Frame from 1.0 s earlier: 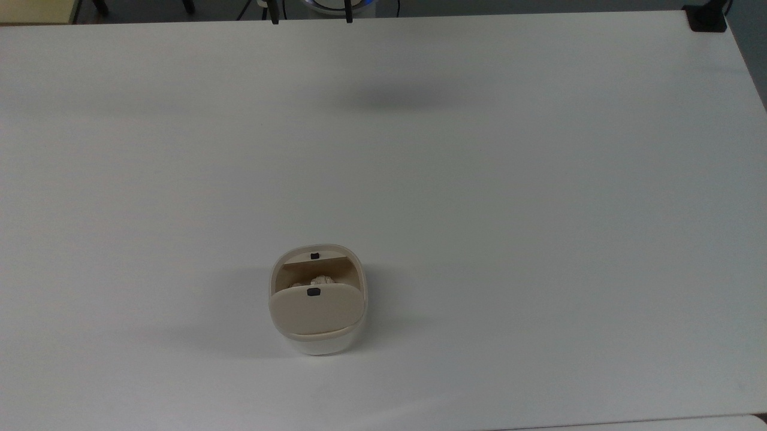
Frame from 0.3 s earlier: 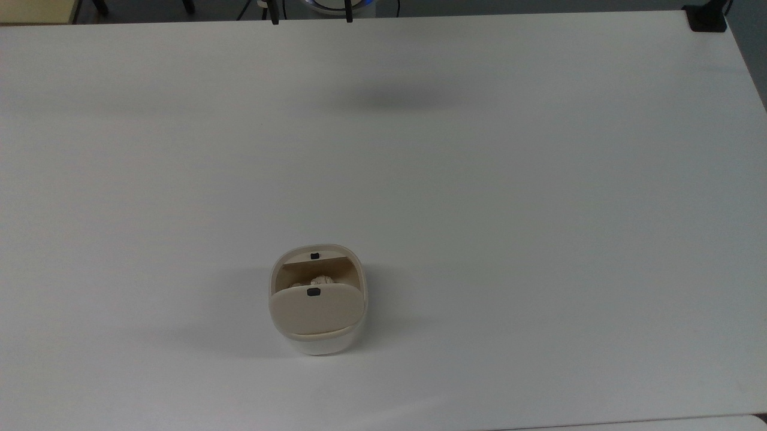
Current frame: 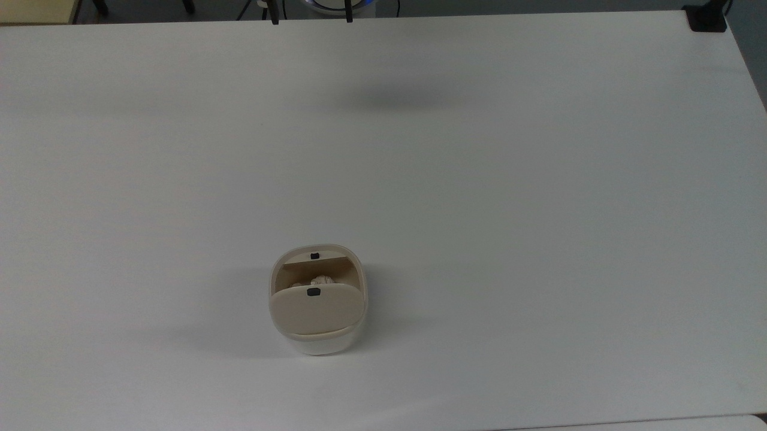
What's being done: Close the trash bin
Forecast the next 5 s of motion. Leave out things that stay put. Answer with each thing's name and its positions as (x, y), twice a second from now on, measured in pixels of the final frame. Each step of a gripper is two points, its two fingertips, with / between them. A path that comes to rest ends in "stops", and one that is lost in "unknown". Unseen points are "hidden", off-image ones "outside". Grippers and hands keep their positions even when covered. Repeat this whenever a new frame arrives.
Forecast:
beige trash bin lid: (316, 309) (316, 309) (316, 309) (316, 309) (316, 309) (316, 309) (316, 309) (315, 305) (314, 295) (314, 289) (314, 288)
gripper: (280, 25)/(346, 23) (278, 45)/(345, 39) (280, 113)/(330, 111) (314, 182)/(315, 182) (323, 246)/(323, 246) (318, 279)/(319, 279) (310, 304)/(311, 304) (296, 304)/(296, 304) (296, 284)/(297, 285) (300, 272)/(300, 273) (305, 269)/(305, 270)

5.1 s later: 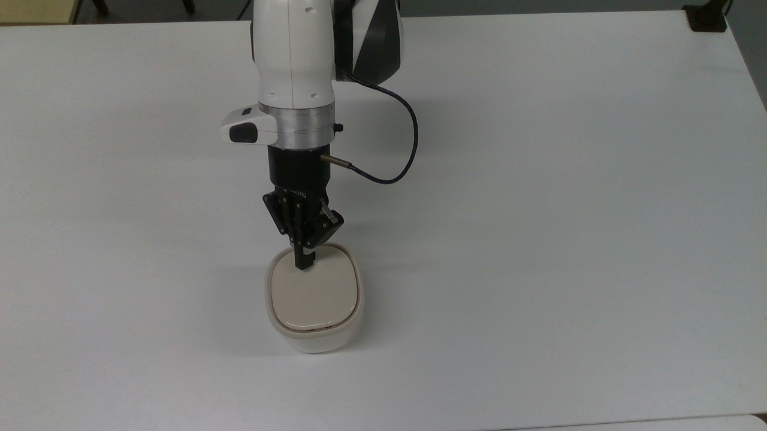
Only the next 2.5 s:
gripper: (305, 269)/(305, 269) (305, 269)/(305, 269) (292, 183)/(295, 185) (302, 53)/(349, 72) (269, 12)/(336, 18) (244, 16)/(312, 15)

